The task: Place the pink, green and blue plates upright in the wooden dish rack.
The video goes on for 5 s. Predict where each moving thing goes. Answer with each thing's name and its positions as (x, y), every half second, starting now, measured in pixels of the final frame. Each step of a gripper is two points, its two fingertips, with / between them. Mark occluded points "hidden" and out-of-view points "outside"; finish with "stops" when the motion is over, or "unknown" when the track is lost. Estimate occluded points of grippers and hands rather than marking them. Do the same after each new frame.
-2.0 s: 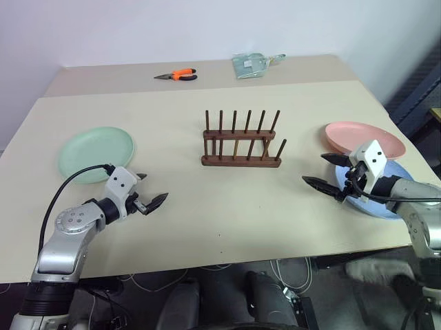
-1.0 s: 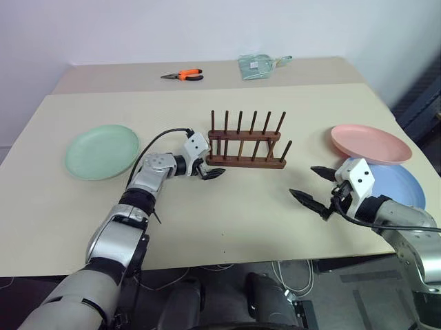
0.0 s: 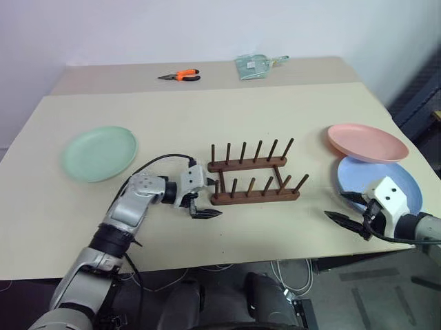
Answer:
wooden dish rack: (254, 177) (251, 167) (253, 154) (254, 146) (251, 146) (252, 146) (255, 146) (254, 146) (252, 146) (257, 146) (251, 146)
pink plate: (367, 142) (367, 142) (367, 142) (367, 142) (363, 124) (347, 69) (298, 91) (294, 116) (291, 119) (299, 121) (291, 119)
green plate: (98, 155) (98, 155) (98, 155) (98, 155) (98, 155) (98, 155) (98, 155) (98, 155) (98, 155) (111, 151) (189, 67)
left gripper: (223, 213)/(218, 182) (215, 203)/(209, 185) (219, 192)/(214, 182) (230, 196)/(226, 188) (240, 196)/(237, 188) (231, 195)/(227, 187) (231, 195)/(227, 187) (187, 184)/(182, 176) (77, 155)/(70, 147) (86, 166)/(83, 162) (147, 62)/(148, 67)
right gripper: (324, 211)/(339, 193) (319, 199)/(329, 190) (313, 178)/(324, 173) (345, 155)/(364, 129) (358, 147)/(365, 141) (338, 102)/(352, 97) (296, 108)/(310, 102) (281, 123)/(296, 103) (248, 135)/(265, 87) (232, 162)/(246, 124) (211, 152)/(216, 111)

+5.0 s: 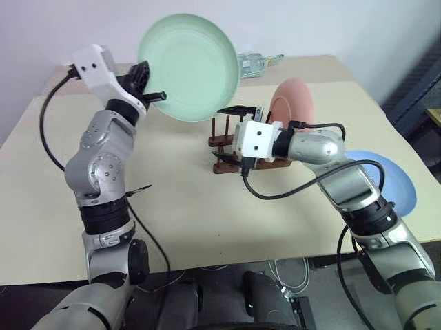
green plate: (189, 67) (224, 78) (246, 81) (264, 89) (262, 116) (261, 120) stops
blue plate: (375, 184) (375, 184) (375, 184) (375, 184) (377, 185) (380, 164) (384, 130) (400, 3) (214, 63) (224, 102) (235, 122)
left gripper: (147, 62)/(148, 67) (179, 102)/(176, 100) (199, 147)/(188, 135) (220, 185)/(205, 166) (229, 187)/(213, 168) (233, 190)/(218, 170) (234, 192)/(220, 171) (232, 190)/(218, 169) (204, 182)/(189, 165) (205, 181)/(190, 164) (208, 183)/(193, 166)
right gripper: (211, 152)/(216, 111) (227, 130)/(234, 103) (245, 113)/(255, 99) (260, 101)/(273, 98) (266, 99)/(285, 84) (310, 89)/(330, 74) (335, 101)/(351, 92) (364, 30)/(382, 26) (211, 41)/(220, 41) (218, 78)/(227, 78) (239, 60)/(256, 59)

